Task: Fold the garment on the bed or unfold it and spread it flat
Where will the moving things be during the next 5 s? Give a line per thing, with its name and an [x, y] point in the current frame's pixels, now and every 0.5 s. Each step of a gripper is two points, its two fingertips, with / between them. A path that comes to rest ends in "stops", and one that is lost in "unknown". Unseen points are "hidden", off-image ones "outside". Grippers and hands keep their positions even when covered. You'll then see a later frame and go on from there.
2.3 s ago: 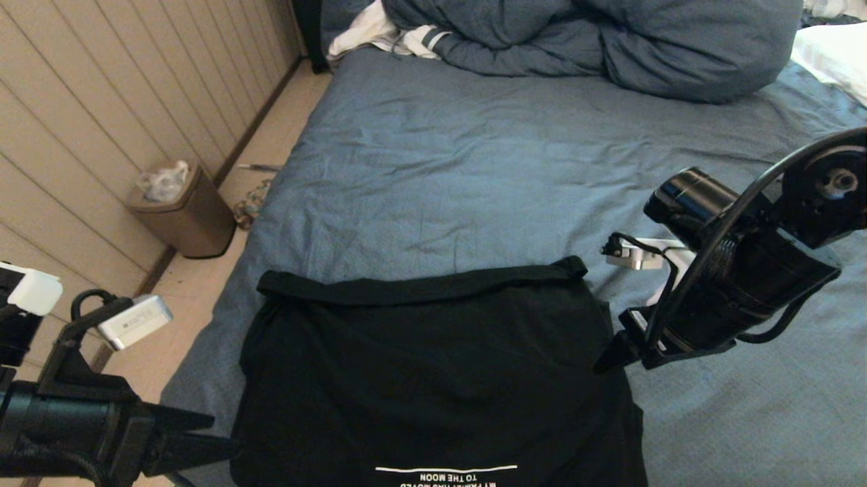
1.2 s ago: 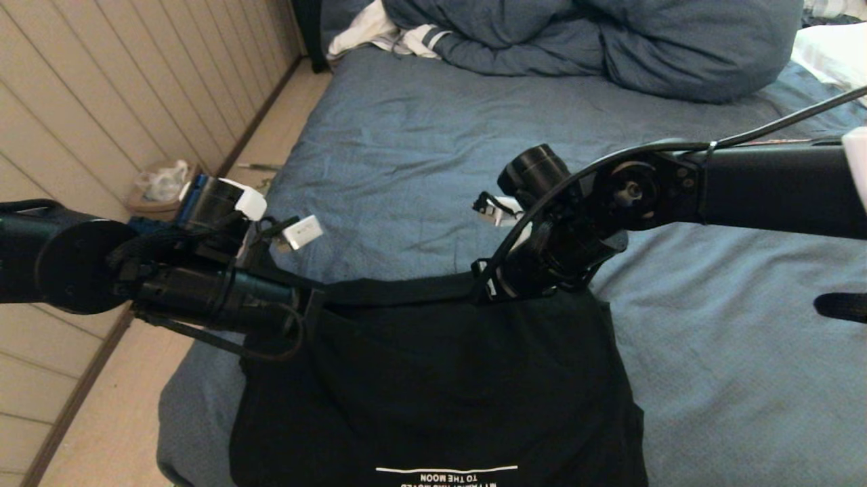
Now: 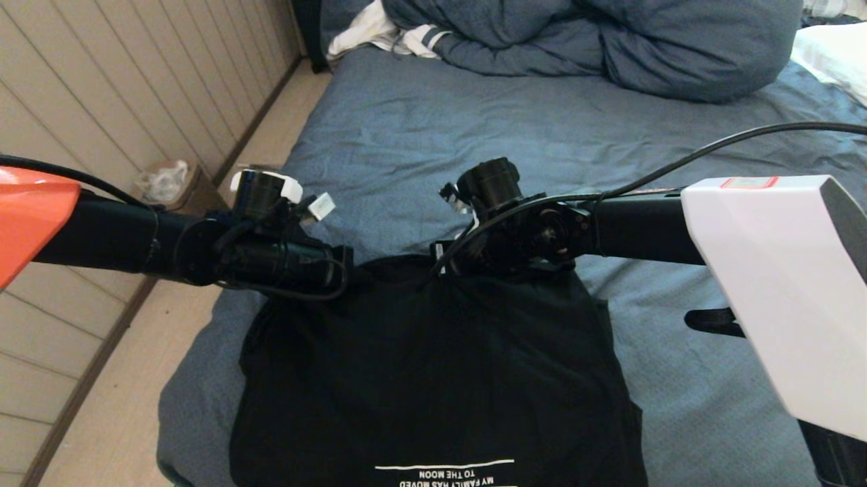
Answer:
robot's left gripper: [367, 278]/[368, 278] [349, 241]/[349, 241] [302, 217]/[303, 216] [260, 256]/[261, 256] [300, 300]/[300, 300] [270, 272]/[270, 272] [250, 252]/[251, 252] [247, 250]/[247, 249] [251, 254]/[251, 254] [255, 259]/[255, 258] [257, 260]/[258, 260]
robot's right gripper: [435, 265]/[437, 265] [441, 254]/[442, 254] [487, 217]/[488, 218] [579, 242]/[581, 243] [633, 264]/[636, 264] [642, 260]/[645, 261] [639, 262]/[641, 263] [641, 268]/[643, 268] [637, 339]/[656, 342] [588, 363]/[640, 363] [562, 380]/[625, 377]

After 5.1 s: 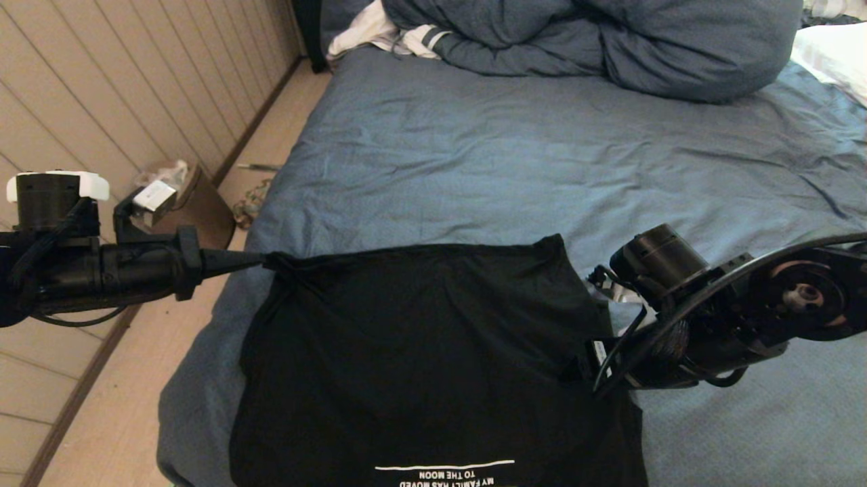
black printed T-shirt: [433, 372] [436, 372] [438, 371] [457, 371] [513, 373] [586, 369] [611, 368] [612, 369] [600, 372] [581, 375] [566, 377]
robot's left gripper: [258, 260]/[258, 260] [260, 262]/[260, 262] [260, 263]/[260, 262] [260, 264]/[261, 263] [260, 263]/[261, 263] [260, 265]/[261, 264] [262, 268]/[262, 267] [264, 270]/[264, 269] [265, 270]/[265, 270] stops
robot's right gripper: [561, 380]/[625, 377] [549, 390]/[603, 384] [573, 389]/[577, 388] [610, 363]/[614, 363] [677, 350]/[682, 350] [752, 345]/[757, 346] [833, 337]/[838, 338] [759, 327]/[763, 328] [611, 372]/[615, 371] [532, 403]/[535, 401] [506, 404]/[520, 396]

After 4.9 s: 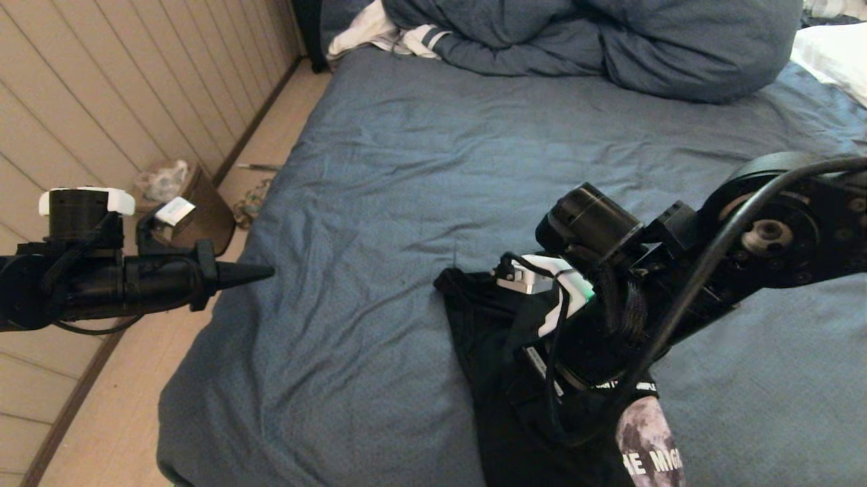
robot's left gripper: [269, 274]/[269, 273] [270, 275]/[271, 275] [272, 277]/[272, 276] [274, 279]/[274, 279] [274, 279]/[274, 279] [277, 281]/[278, 281] [286, 286]/[286, 286] stops
robot's right gripper: [510, 400]/[514, 398] [495, 408]/[533, 385] [540, 360]/[584, 342] [604, 403]/[606, 403] [603, 388]/[605, 387] [577, 428]/[579, 428] outside outside [608, 465]/[609, 463] [615, 406]/[617, 405] [565, 350]/[566, 349]

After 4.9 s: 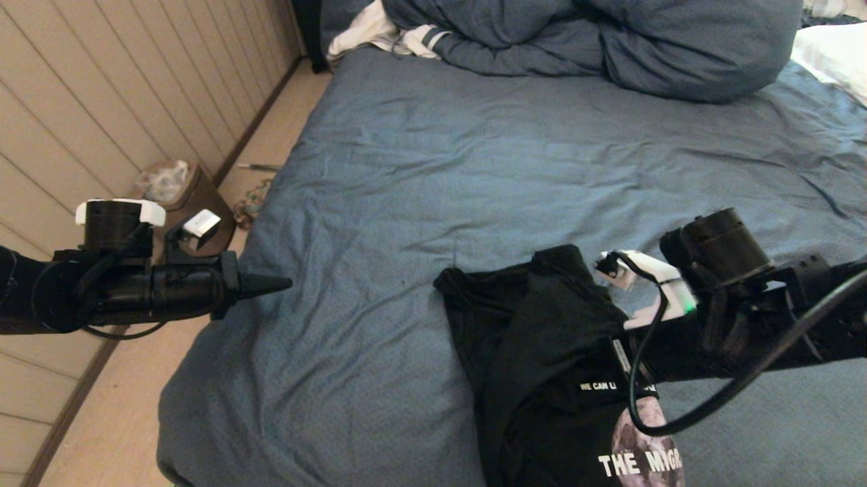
robot's right gripper: [578, 365]/[580, 364] [533, 324]/[534, 323] [467, 286]/[469, 286] [450, 284]/[452, 283] [532, 297]/[534, 296] [562, 348]/[564, 348] [507, 340]/[508, 340] [422, 334]/[424, 333] [436, 326]/[438, 325] [572, 346]/[574, 345] [639, 454]/[641, 453]

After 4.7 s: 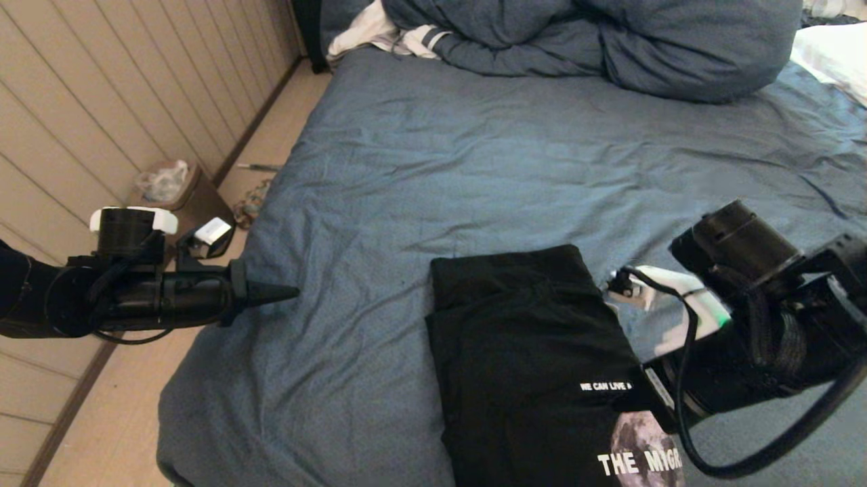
robot's left gripper: [293, 294]/[294, 294] [293, 294]/[293, 294] [293, 294]/[293, 294] [293, 294]/[294, 294] [304, 298]/[304, 298] [362, 309]/[384, 297] [412, 323]/[449, 317] [434, 342]/[477, 341] [462, 344]/[505, 345] [484, 358]/[485, 358] [474, 318]/[476, 318]
robot's right gripper: [612, 406]/[614, 405] [647, 472]/[649, 471] [649, 467]/[651, 466] [683, 475]/[685, 474] [692, 423]/[693, 422] [649, 256]/[650, 256] [613, 223]/[614, 223] [597, 240]/[599, 240] [593, 242]/[594, 243] stops

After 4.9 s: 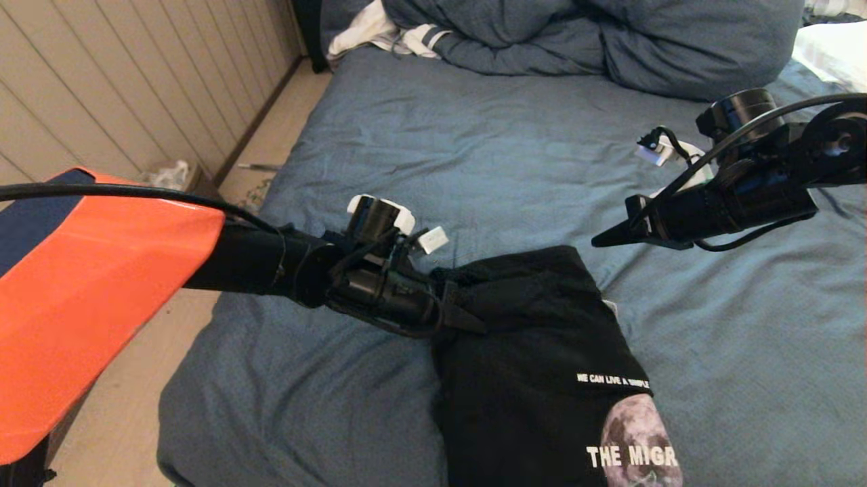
black printed T-shirt: [543, 375] [505, 357] [478, 321] [477, 324] stops
robot's left gripper: [478, 328]/[480, 327] [440, 287]/[441, 287] [425, 250]/[426, 249] [419, 260]/[426, 260] [394, 253]/[422, 251] [321, 248]/[351, 245] [359, 275]/[359, 275] [427, 354]/[428, 354] [436, 352]/[436, 352] [455, 356]/[456, 357] [442, 403]/[443, 403]
robot's right gripper: [592, 243]/[593, 243] [589, 246]/[590, 247] [587, 249]/[588, 250] [583, 253]/[585, 253] [584, 253]/[585, 253] [585, 253]/[586, 253] [581, 255]/[582, 255] [530, 293]/[532, 293] [515, 323]/[516, 323] [526, 358]/[527, 358] [536, 375]/[537, 374]

